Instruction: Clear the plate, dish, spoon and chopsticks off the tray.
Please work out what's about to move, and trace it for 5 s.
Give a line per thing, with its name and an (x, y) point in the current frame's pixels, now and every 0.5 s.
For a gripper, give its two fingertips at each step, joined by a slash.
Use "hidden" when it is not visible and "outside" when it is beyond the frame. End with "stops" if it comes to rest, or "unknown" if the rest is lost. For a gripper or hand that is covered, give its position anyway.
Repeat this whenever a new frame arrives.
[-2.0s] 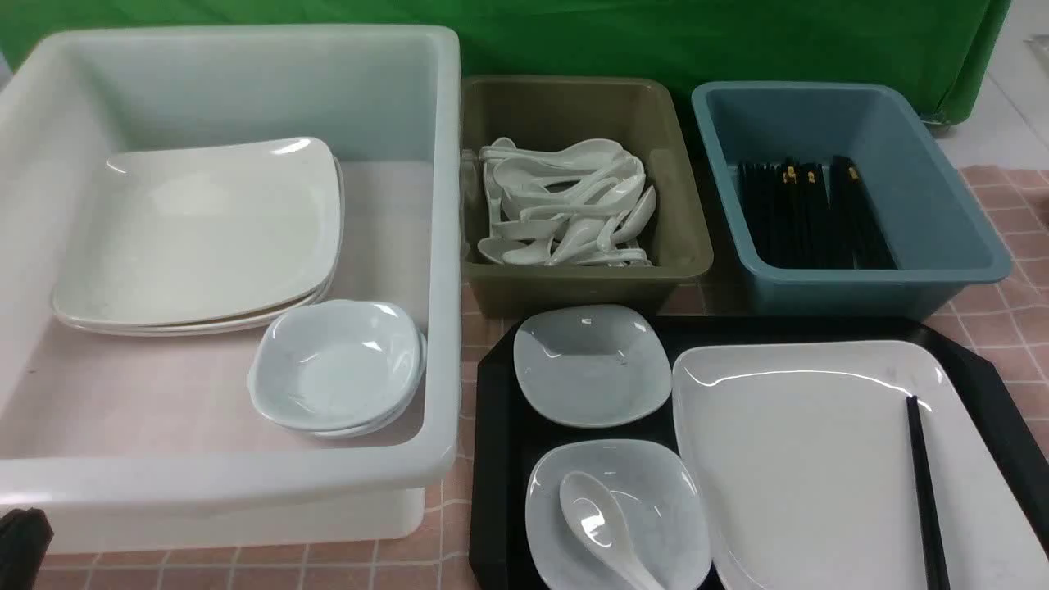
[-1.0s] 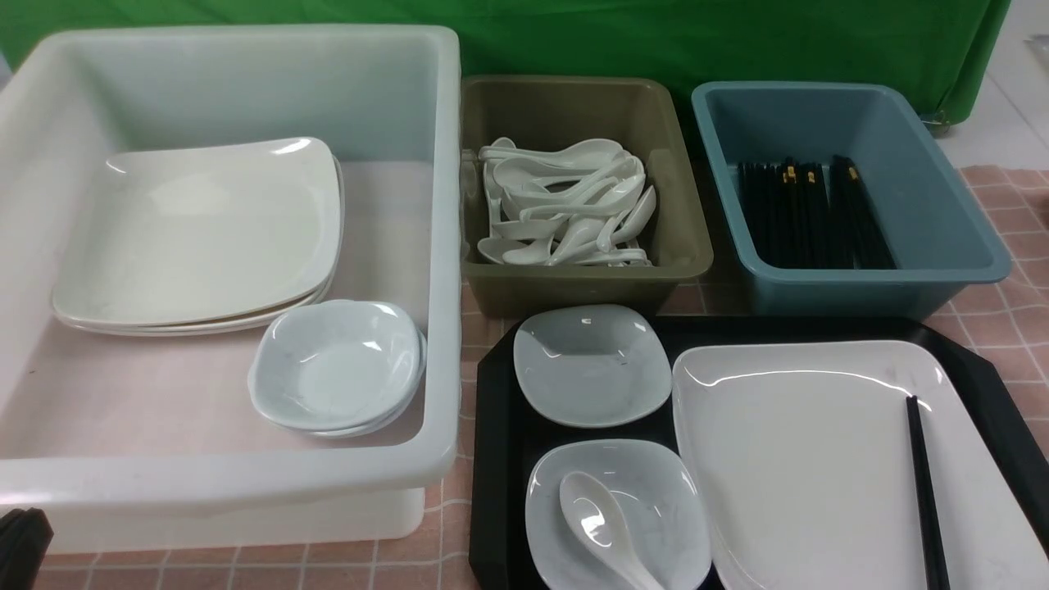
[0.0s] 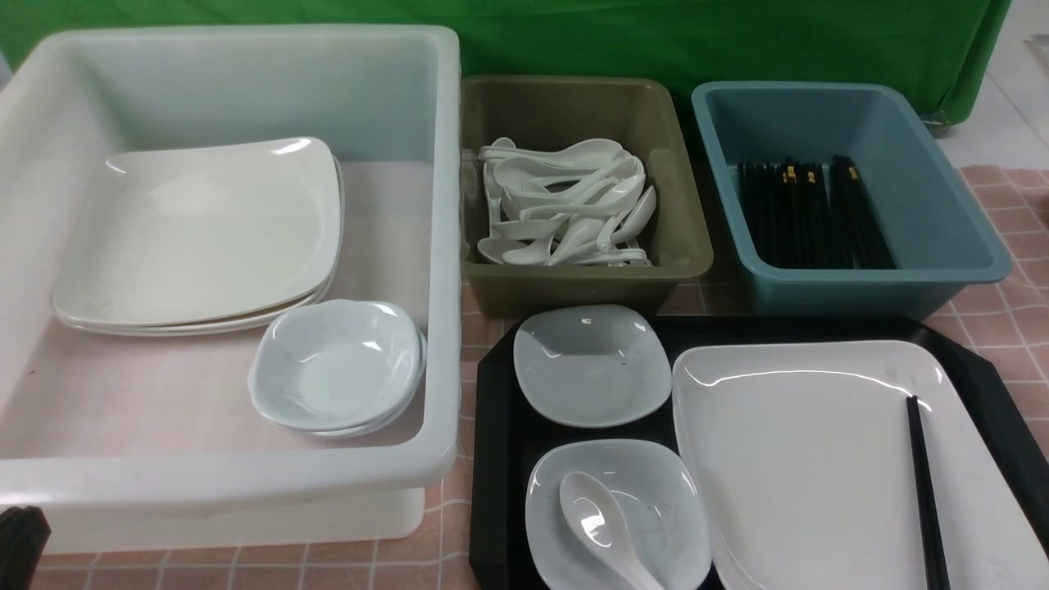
robot's left gripper: (28, 523)/(30, 523) (1, 469)/outside outside (298, 445)/(300, 445) (512, 457)/(514, 457) (620, 481)/(662, 502) (641, 488)/(695, 518) outside (677, 553)/outside outside outside

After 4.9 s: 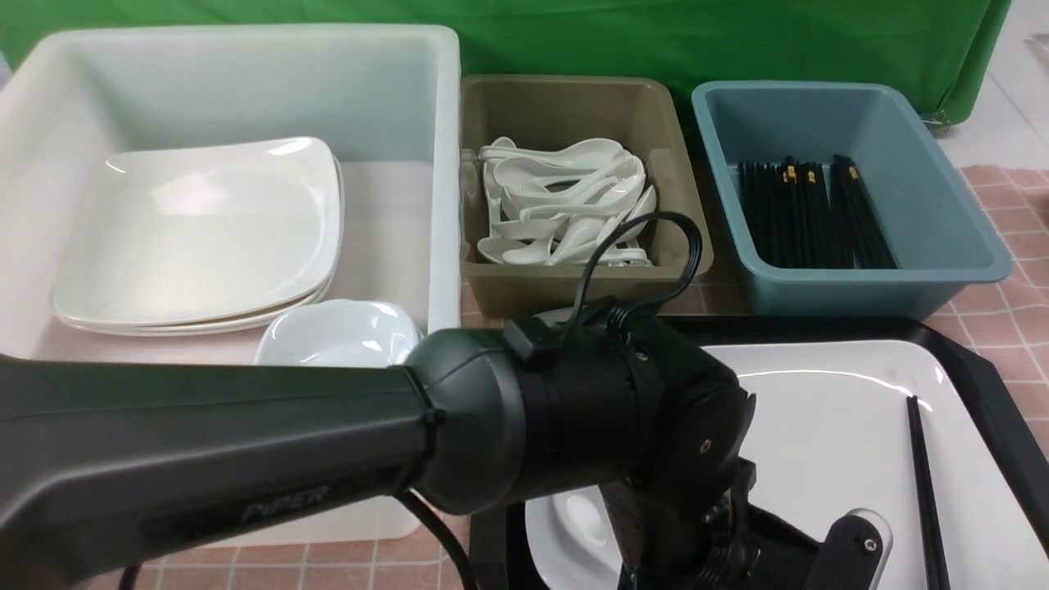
white soup spoon: (606, 531) (604, 540) (618, 393) (634, 222) (632, 60) hidden (643, 39) (609, 69) (556, 131) (556, 161) (557, 165)
robot's left gripper: outside outside outside (910, 176)/(913, 180) outside outside outside outside (562, 1)/outside outside outside

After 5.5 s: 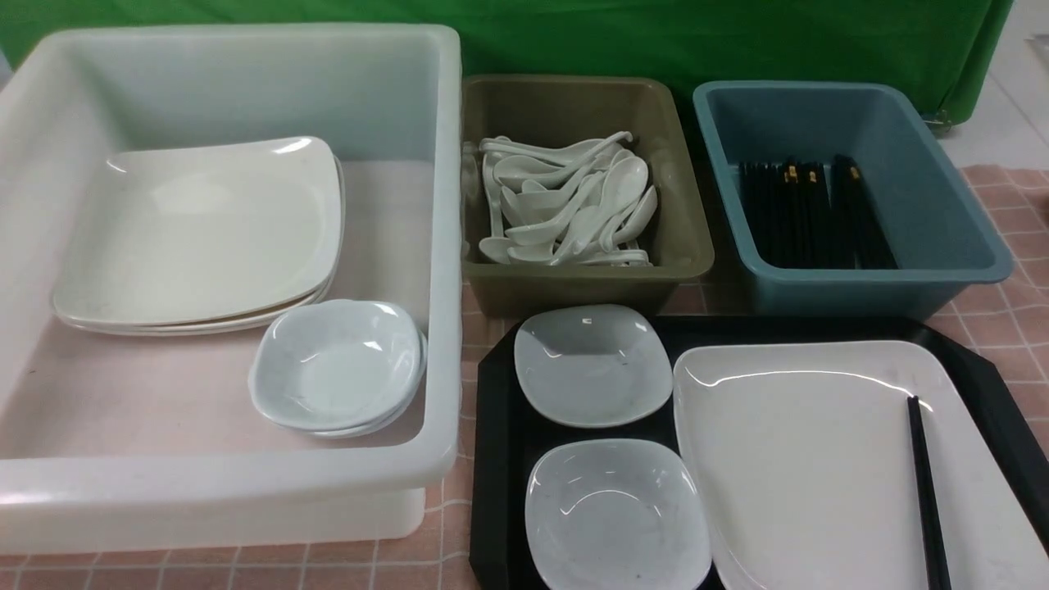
black chopsticks: (928, 500) (928, 500) (928, 500) (940, 489) (940, 410) (881, 140) (806, 191) (804, 212) stops
robot's left gripper: outside (287, 158)/(288, 159) (302, 221)/(303, 222) (315, 196)/(317, 196) (320, 197)/(321, 198) (341, 219)/(344, 220) (347, 229)/(359, 230) (421, 238)/(442, 239) (582, 541)/(603, 561) outside (677, 574)/outside
robot's right gripper: outside (1029, 520)/(1044, 521) (896, 555)/(969, 557) (907, 564)/(934, 564) (947, 478)/(973, 479) (851, 85)/(873, 85) (799, 184)/(842, 187) (941, 220)/(946, 220) (1045, 491)/outside outside outside

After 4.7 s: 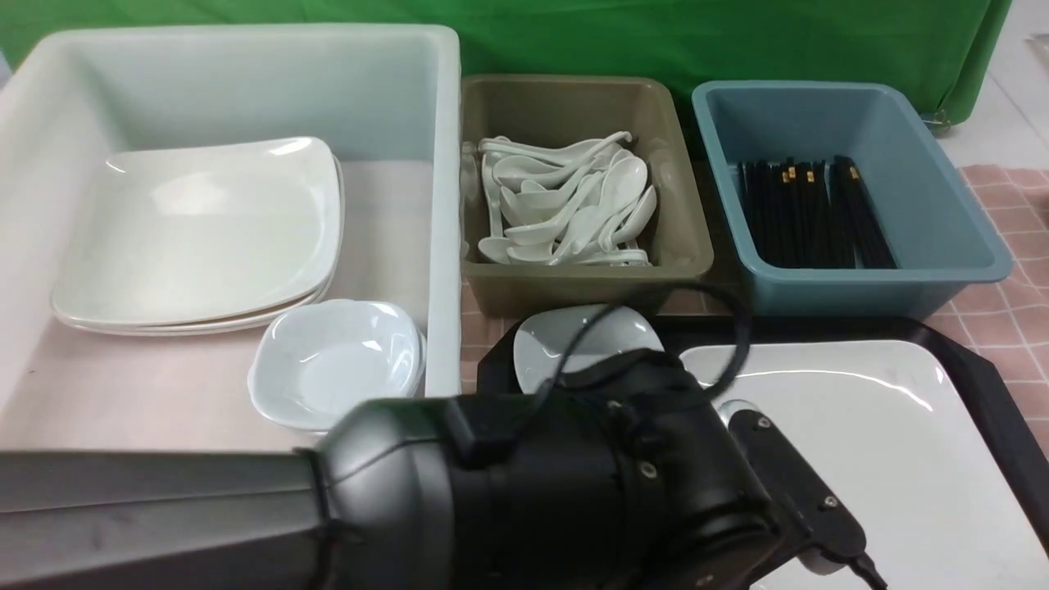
small white dish: hidden hidden (618, 516) (577, 326) (536, 136) (302, 223) (306, 310) (336, 353) stops
robot's left gripper: outside (661, 565)/outside outside (662, 576)/(664, 580) (658, 281)/(661, 284) (270, 263)/(272, 265) (341, 322)/(342, 325) (334, 339)/(355, 367) (382, 222)/(395, 231) (677, 434)/(678, 437) (621, 404)/(630, 458)

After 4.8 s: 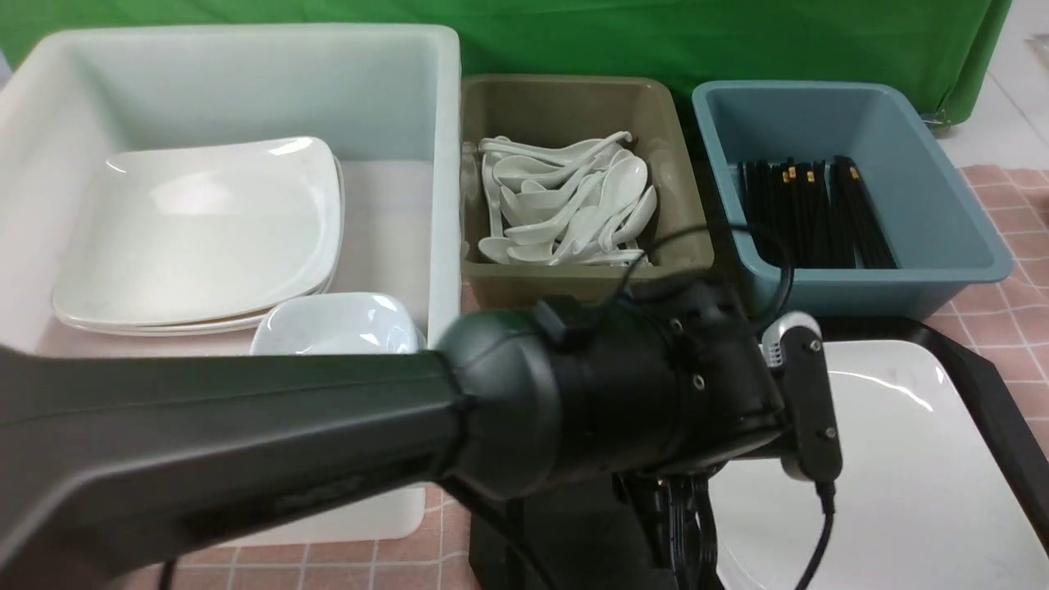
small white dish: hidden hidden (593, 365) (594, 354) (520, 225) (419, 211) (342, 326) (335, 340) (331, 349) stops
robot's left gripper: (654, 432)/(658, 468) (602, 383)/(626, 433) (611, 404)/(631, 451) (622, 410)/(626, 420) (674, 291)/(675, 293) (347, 257)/(349, 259) (364, 360)/(365, 362) (359, 340)/(369, 376) (302, 341)/(328, 388) (346, 425)/(349, 426) (429, 418)/(431, 419)

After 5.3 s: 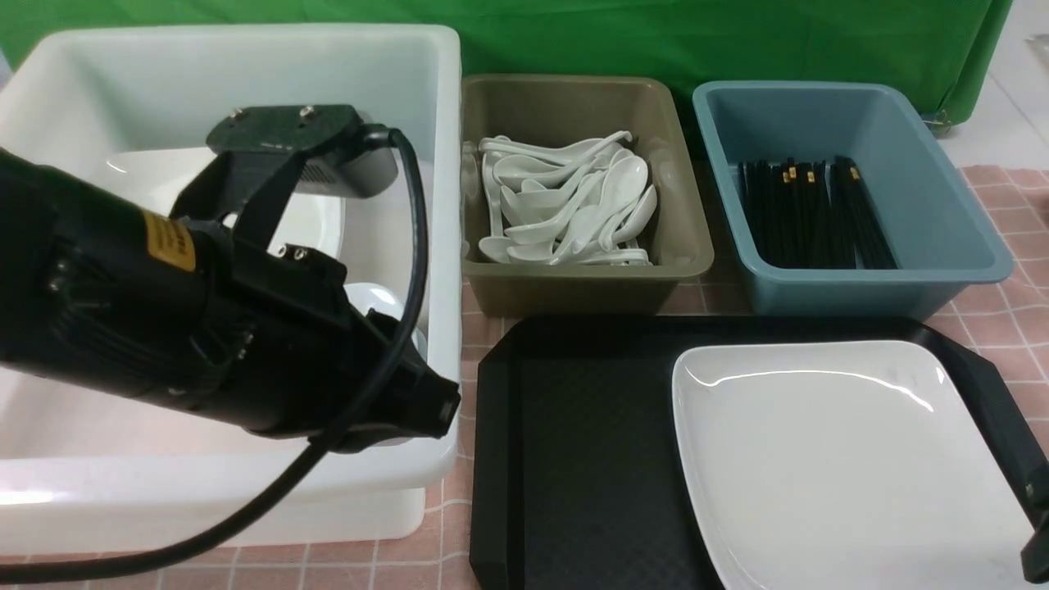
large white square plate: (852, 472) (852, 472) (834, 461) (816, 451) (815, 451) (807, 458) (811, 477) (823, 478) (852, 464) (880, 431) (871, 342)
robot's left gripper: (431, 405)/(437, 407) (439, 393)/(451, 397) (439, 386)/(455, 391) (438, 386)/(457, 391) (436, 386)/(458, 392) (434, 385)/(460, 393) (414, 297)/(441, 307) (393, 266)/(420, 278) (367, 297)/(380, 304) (318, 286)/(322, 288) (220, 234)/(225, 236)
robot's right gripper: (1037, 566)/outside (1002, 577)/outside (944, 581)/outside (943, 533)/(1013, 553) (944, 514)/(1014, 537) (944, 526)/(990, 544) (992, 557)/(1015, 564) (1022, 529)/(1041, 534) outside outside outside

